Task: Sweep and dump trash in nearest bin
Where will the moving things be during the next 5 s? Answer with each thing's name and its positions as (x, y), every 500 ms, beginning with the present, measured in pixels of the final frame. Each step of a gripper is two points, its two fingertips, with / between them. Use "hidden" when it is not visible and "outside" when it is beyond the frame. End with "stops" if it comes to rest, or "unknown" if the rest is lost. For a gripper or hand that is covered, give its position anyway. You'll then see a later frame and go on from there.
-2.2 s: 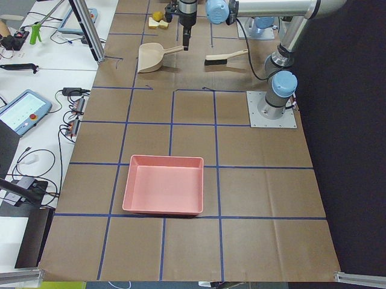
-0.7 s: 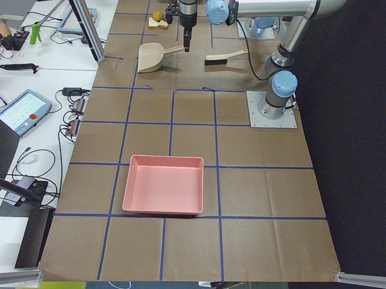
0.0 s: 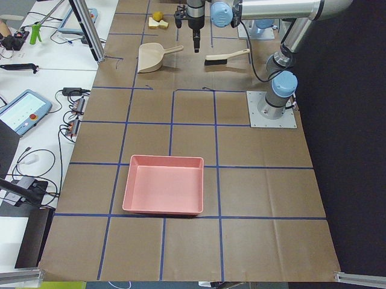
robot's left gripper: (197, 53)/(196, 42) (212, 47)/(210, 37) (221, 46)/(218, 37) (228, 49)/(225, 40) (234, 54)/(232, 44) (237, 58)/(234, 50) (238, 60)/(234, 51) (238, 60)/(235, 53) (240, 61)/(237, 55) (241, 57)/(240, 55) (239, 53)/(238, 50)

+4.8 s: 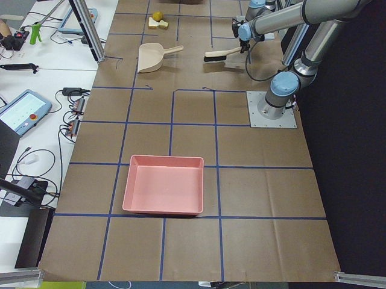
beige hand brush with black bristles: (221, 55) (214, 50) (206, 44) (197, 45) (189, 48) (180, 51) (181, 51) (181, 51) (181, 53) (182, 56) (184, 59)
robot's left gripper: (240, 55)/(239, 53) (239, 51)/(238, 48) (231, 45)/(230, 42) (216, 43)/(216, 41) (204, 47)/(204, 44) (206, 50)/(206, 47) (206, 48)/(206, 45) (206, 48)/(206, 45) (206, 49)/(206, 46) (208, 52)/(207, 49) (209, 55)/(208, 52)
robot's right gripper: outside outside outside outside outside (164, 16)/(166, 8) (160, 35)/(162, 26) (164, 46)/(165, 37) (165, 54)/(166, 46) (169, 60)/(169, 52) (168, 61)/(169, 52)

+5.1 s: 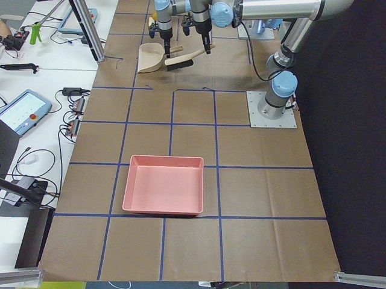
beige hand brush with black bristles: (185, 59) (183, 58) (182, 58) (181, 57) (181, 56) (180, 52) (177, 44) (174, 37) (171, 33) (167, 29) (161, 22)
beige dustpan: (154, 57) (153, 57) (152, 54) (148, 45) (145, 33) (146, 20) (149, 10) (151, 2) hidden hidden hidden
robot's left gripper: (208, 55)/(208, 52) (207, 54)/(206, 51) (206, 54)/(206, 51) (206, 53)/(205, 50) (206, 52)/(206, 49) (205, 50)/(204, 47) (199, 43)/(200, 39) (197, 38)/(197, 35) (194, 36)/(194, 33) (188, 31)/(188, 29) (175, 28)/(176, 26)
robot's right gripper: (168, 61)/(168, 52) (168, 60)/(169, 55) (168, 58)/(168, 55) (164, 49)/(164, 46) (161, 36)/(162, 33) (165, 16)/(165, 14) (168, 1)/outside outside outside outside outside

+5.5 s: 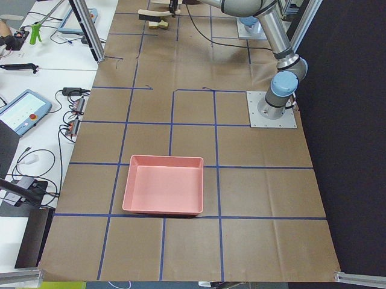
beige hand brush with black bristles: (156, 15) (156, 19) (156, 24) (157, 25) (161, 24) (165, 19) (168, 12) (168, 10) (169, 11) (170, 16) (173, 21)
round yellow fruit: hidden hidden (157, 16) (157, 16) (159, 15) (160, 10) (161, 3) (163, 2) stops
wedge of bread: (153, 23) (153, 23) (153, 23) (153, 22) (154, 20) (156, 17) (157, 12) (157, 10) stops
small yellow sponge piece: (163, 25) (163, 25) (163, 25) (163, 24) hidden hidden hidden hidden hidden (169, 11) (169, 11)
robot's left gripper: (173, 23)/(174, 21) (173, 25)/(174, 23) (173, 30)/(174, 29) (174, 32)/(175, 31) (178, 30)/(178, 28) (182, 26)/(182, 23) (186, 18)/(186, 15) (189, 12)/(189, 8) (186, 14)/(186, 11) (184, 14)/(183, 12) (179, 12)/(178, 9)
robot's right gripper: outside outside outside outside outside outside stops

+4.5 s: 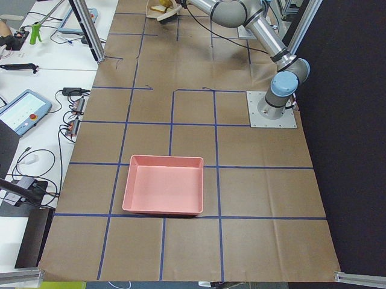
beige hand brush with black bristles: (170, 16) (173, 21) (178, 25) (183, 29) (186, 34) (190, 39) (198, 44) (199, 46) (200, 48) (201, 50) (202, 52)
robot's left gripper: (183, 14)/(183, 11) (179, 12)/(178, 9) (184, 15)/(183, 13) (192, 17)/(191, 15) (196, 26)/(195, 24) (201, 31)/(200, 28) (211, 37)/(210, 34) (218, 41)/(217, 38) (215, 43)/(215, 40) (218, 47)/(218, 45) (219, 47)/(219, 45)
robot's right gripper: (163, 1)/(159, 1) (162, 1)/(158, 1) (162, 1)/(158, 0) outside outside outside outside outside outside outside outside

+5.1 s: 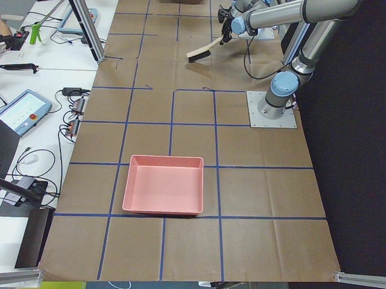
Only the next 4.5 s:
beige hand brush with black bristles: (203, 52) (204, 59) (205, 66) (205, 70) stops
robot's left gripper: (219, 48)/(219, 45) (220, 48)/(219, 43) (219, 46)/(218, 40) (214, 38)/(213, 29) (205, 32)/(205, 24) (200, 41)/(201, 32) (202, 47)/(202, 37) (204, 46)/(204, 36) (206, 44)/(207, 34) (207, 44)/(207, 33)

